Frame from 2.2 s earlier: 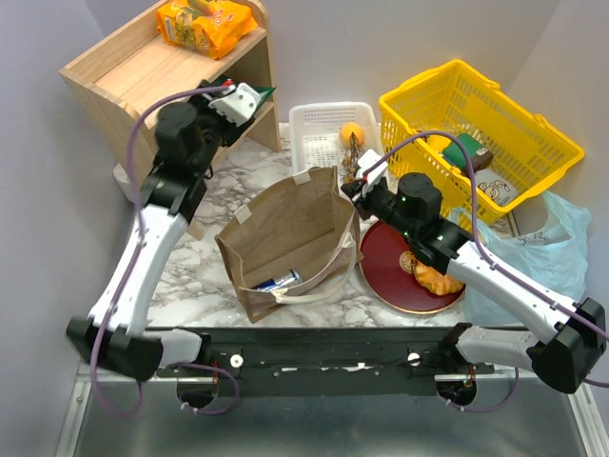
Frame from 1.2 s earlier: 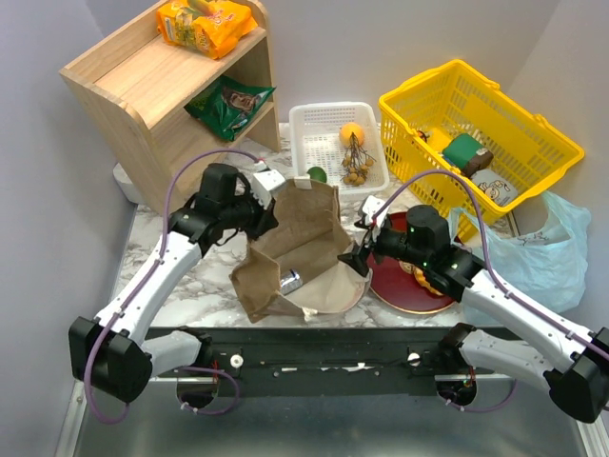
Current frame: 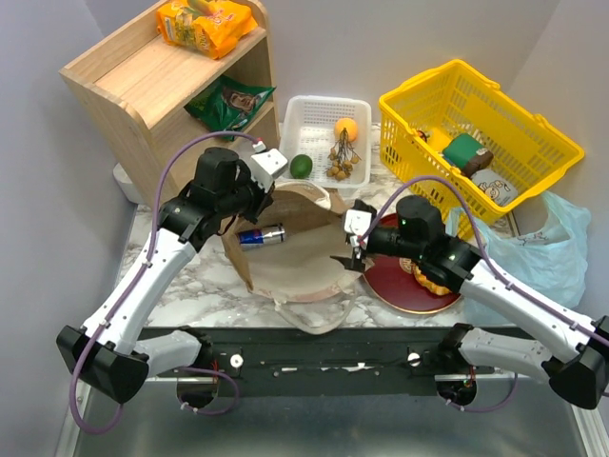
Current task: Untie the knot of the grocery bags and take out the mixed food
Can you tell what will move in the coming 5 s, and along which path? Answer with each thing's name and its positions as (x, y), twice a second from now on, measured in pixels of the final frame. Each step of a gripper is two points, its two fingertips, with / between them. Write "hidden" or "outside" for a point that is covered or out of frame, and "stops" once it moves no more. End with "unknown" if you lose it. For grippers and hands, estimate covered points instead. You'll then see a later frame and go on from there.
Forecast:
brown tote bag: (297, 249) (295, 248) (295, 248) (295, 248) (293, 248) (290, 246) (275, 241) (228, 246) (186, 257) (167, 252) (165, 254)
blue and silver drink can: (262, 236) (264, 239) hidden hidden hidden hidden (290, 219) (307, 185) (312, 176) (317, 177) (318, 182)
robot's left gripper: (274, 201)/(274, 201) (274, 196)/(274, 196) (277, 207)/(277, 207) (272, 205)/(272, 205) (268, 203)/(268, 203) (265, 203)/(265, 203) (255, 196)/(255, 196) (171, 241)/(171, 241) (144, 201)/(145, 212) (157, 156)/(175, 189) (253, 170)/(266, 190)
robot's right gripper: (331, 254)/(337, 217) (302, 272)/(297, 257) (284, 264)/(280, 251) (269, 249)/(264, 227) (270, 257)/(262, 234) (279, 252)/(276, 241) (302, 244)/(301, 227) (324, 182)/(331, 164) (318, 192)/(324, 175) (323, 195)/(330, 179) (322, 197)/(329, 182)

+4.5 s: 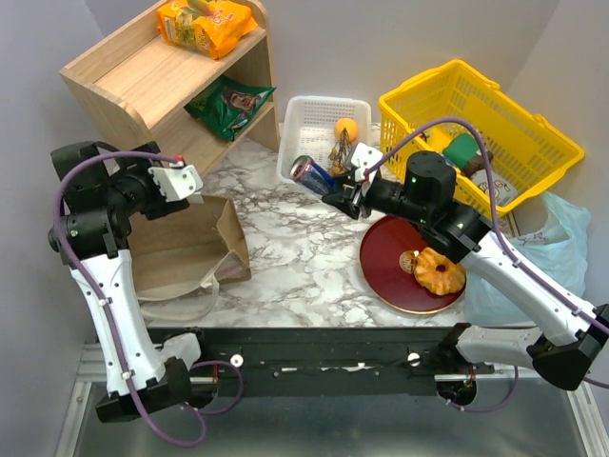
brown tote bag: (167, 252) (165, 254) (163, 255) (163, 261) (166, 272) (167, 274) (167, 274) (167, 273) (165, 268) (164, 260) (163, 247)
blue and silver drink can: (317, 177) (318, 182) (320, 188) (320, 191) (318, 193) (315, 196) (313, 192) (314, 189) (289, 189) (260, 189) (259, 183)
robot's left gripper: (157, 156)/(176, 188) (253, 170)/(266, 190) (219, 199)/(235, 212) (213, 186)/(239, 205) (268, 165)/(288, 198) (296, 169)/(306, 194) (301, 175)/(309, 194) (304, 175)/(310, 189) (285, 166)/(297, 180) (257, 170)/(272, 180) (253, 167)/(270, 173)
robot's right gripper: (323, 195)/(330, 179) (322, 197)/(329, 182) (325, 204)/(332, 190) (323, 209)/(329, 194) (325, 209)/(331, 192) (319, 213)/(323, 196) (315, 207)/(320, 190) (313, 207)/(320, 186) (330, 226)/(345, 188) (337, 236)/(351, 199) (344, 242)/(357, 206)

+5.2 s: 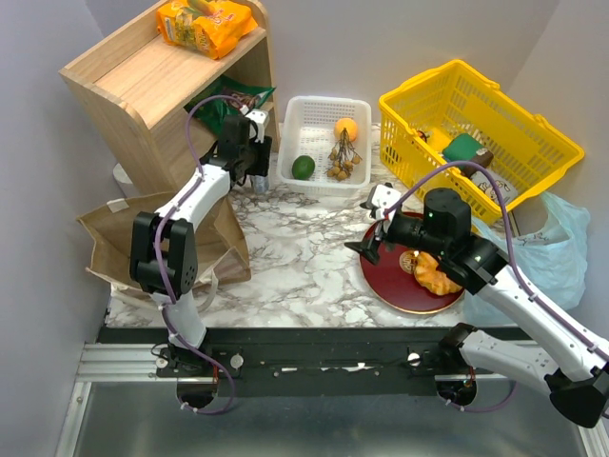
robot's left gripper: (252, 162)/(269, 166) (257, 167)/(273, 169) (256, 164)/(283, 167) (256, 147)/(284, 151) (272, 154)/(292, 161) (290, 210)/(290, 210) (285, 205)/(285, 205) (278, 198)/(278, 198) (266, 204)/(266, 204) (264, 179)/(264, 179) (267, 194)/(267, 194)
robot's right gripper: (345, 241)/(359, 206) (346, 239)/(360, 205) (347, 245)/(361, 211) (350, 246)/(364, 212) (354, 244)/(370, 210) (355, 244)/(370, 212) (353, 246)/(367, 213) (352, 246)/(366, 214) (352, 247)/(366, 215) (350, 248)/(363, 217) (351, 255)/(364, 224)

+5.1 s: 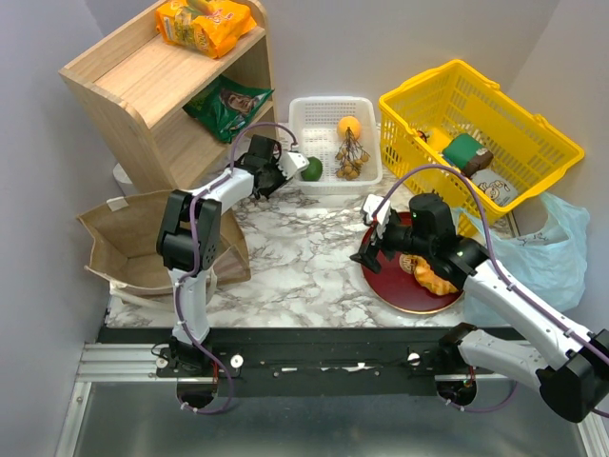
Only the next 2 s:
robot's left gripper: (274, 189)/(274, 189) (279, 172)/(279, 172) (273, 160)/(273, 160) (261, 157)/(261, 157) (255, 166)/(262, 176)

